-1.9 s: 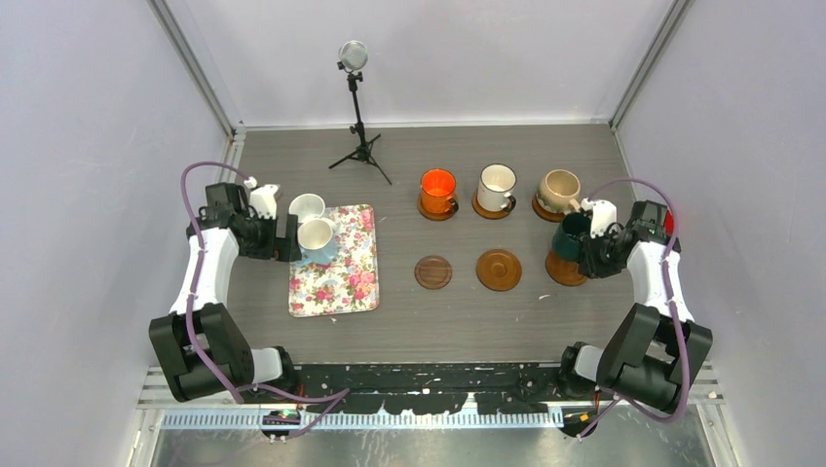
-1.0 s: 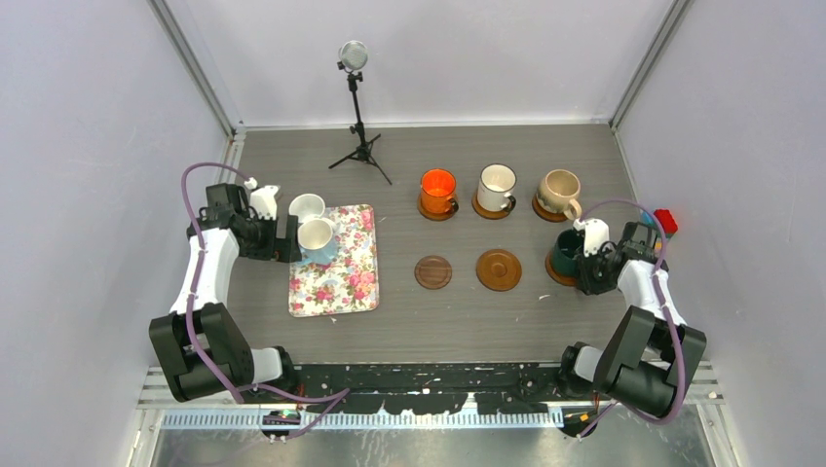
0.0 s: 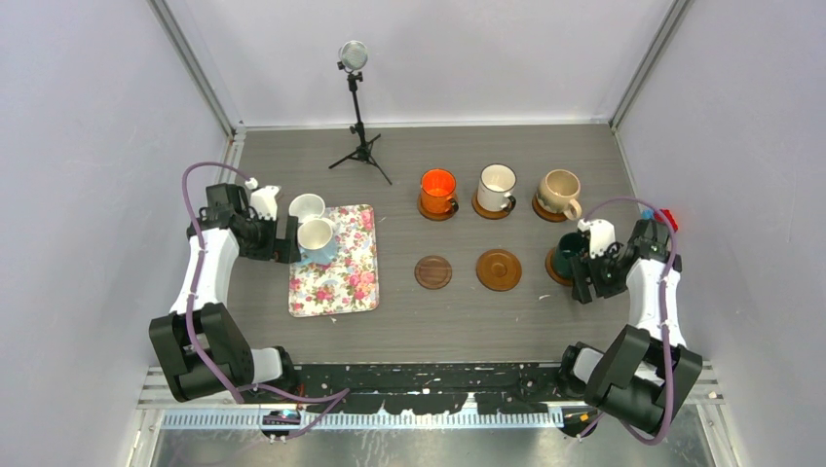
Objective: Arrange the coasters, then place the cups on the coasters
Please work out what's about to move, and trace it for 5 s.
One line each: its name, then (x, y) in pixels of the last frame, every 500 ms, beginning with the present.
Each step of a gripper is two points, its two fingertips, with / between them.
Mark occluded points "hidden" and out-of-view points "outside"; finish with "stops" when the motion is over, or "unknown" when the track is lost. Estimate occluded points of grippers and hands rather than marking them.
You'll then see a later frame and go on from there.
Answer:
light blue mug: (318, 241) (318, 241) (318, 241) (317, 244) (319, 245) (321, 245) (318, 245) (318, 245) (324, 244) (367, 243) (460, 214)
robot's left gripper: (266, 253)/(299, 257) (257, 248)/(292, 250) (262, 250)/(289, 251) (270, 255)/(293, 255) (288, 261)/(314, 264) (274, 259)/(304, 259) (253, 259)/(282, 252) (253, 257)/(282, 250) (254, 257)/(282, 250) (252, 256)/(281, 250) (245, 246)/(275, 240)
robot's right gripper: (574, 295)/(600, 285) (581, 270)/(608, 260) (527, 222)/(551, 209) (436, 220)/(456, 205) (387, 233)/(407, 216) (363, 250)/(385, 231) (324, 275)/(347, 256) (326, 265)/(343, 252) (337, 257)/(341, 254) (382, 261)/(386, 257) (472, 237)/(477, 234)

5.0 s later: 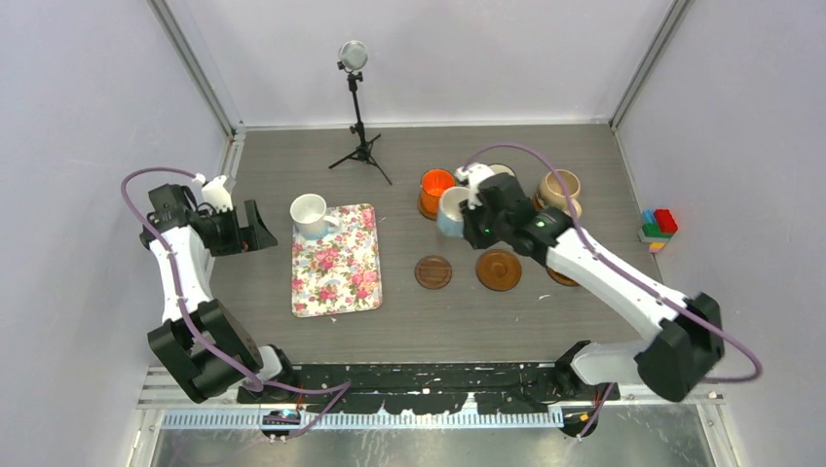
light blue mug: (457, 212) (503, 249) (501, 253) (498, 254) (496, 253) (495, 252) (494, 251) (494, 249) (493, 244) (492, 238) (477, 234)
robot's right gripper: (464, 236)/(469, 233) (512, 270)/(518, 267) (512, 273)/(517, 271) (510, 273)/(515, 271) (508, 271)/(520, 265) (517, 270)/(517, 270) (494, 250)/(517, 238) (489, 244)/(506, 235) (495, 248)/(502, 244) (499, 247)/(504, 245) (491, 231)/(495, 228)

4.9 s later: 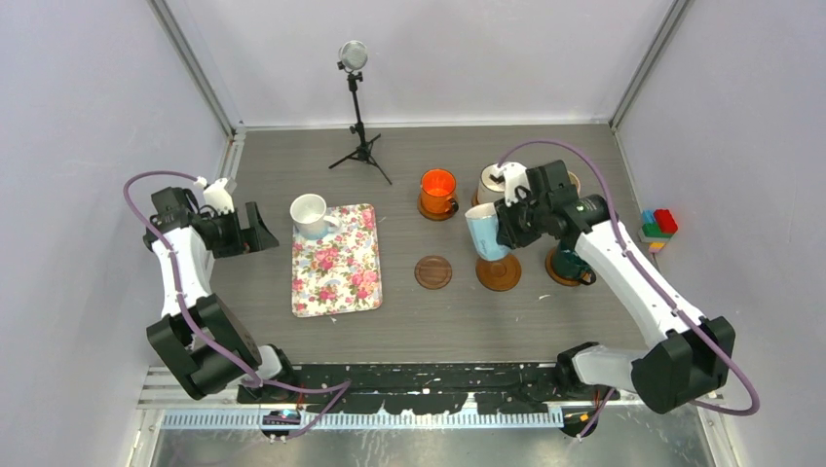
light blue mug: (488, 232) (432, 240) (430, 255) (430, 254) (433, 256) stops
plain white mug: (310, 215) (310, 215) (310, 215) (310, 215) (310, 215) (310, 215) (310, 215) (310, 215) (310, 215) (317, 218) (334, 228)
robot's left gripper: (247, 248)/(277, 242) (250, 246)/(279, 239) (249, 246)/(278, 239) (248, 246)/(278, 240) (247, 248)/(277, 241) (247, 248)/(277, 241) (250, 248)/(280, 241) (259, 238)/(285, 231) (279, 213)/(300, 207) (305, 205)/(317, 201) (320, 222)/(335, 219)
robot's right gripper: (499, 239)/(503, 237) (448, 245)/(451, 242) (445, 266)/(448, 262) (444, 266)/(447, 262) (445, 274)/(453, 263) (447, 283)/(455, 272) (445, 288)/(459, 265) (449, 264)/(466, 238) (389, 228)/(407, 206) (367, 229)/(384, 208) (358, 251)/(374, 228)

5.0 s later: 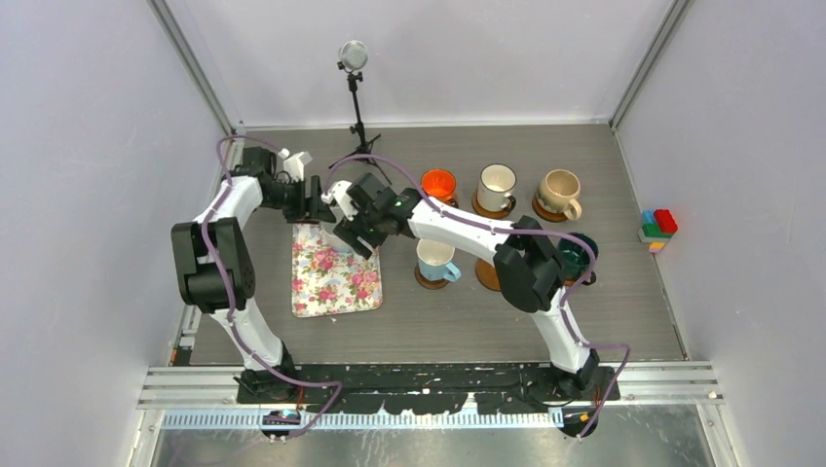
plain white mug: (336, 228) (338, 231) (338, 228) (338, 225) (421, 167) (501, 219) (505, 244) (502, 253) stops
robot's left gripper: (319, 221)/(335, 219) (282, 218)/(303, 210) (277, 220)/(298, 211) (273, 223)/(294, 215) (267, 221)/(291, 214) (267, 221)/(291, 215) (269, 226)/(293, 220) (270, 227)/(294, 220) (270, 227)/(294, 221) (270, 228)/(295, 223) (270, 248)/(295, 247)
robot's right gripper: (359, 251)/(374, 229) (359, 251)/(370, 232) (362, 246)/(364, 241) (362, 241)/(365, 236) (434, 187)/(439, 183) (519, 248)/(524, 244) (522, 275)/(527, 272) (516, 277)/(521, 275) (517, 280)/(522, 277) (513, 286)/(527, 276) (509, 271)/(533, 255)

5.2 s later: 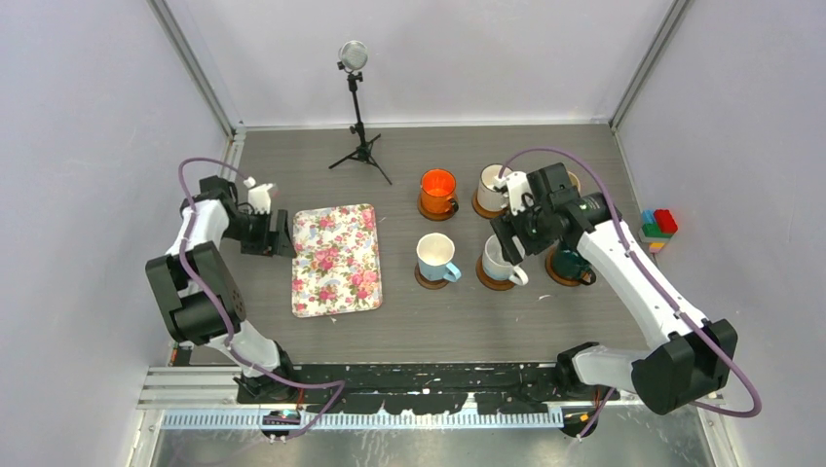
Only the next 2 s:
floral tray: (337, 261) (338, 259) (345, 250) (351, 239) (349, 237)
robot's left gripper: (274, 254)/(296, 254) (291, 259)/(304, 258) (308, 246)/(309, 245) (314, 231)/(316, 231) (311, 228)/(315, 227)

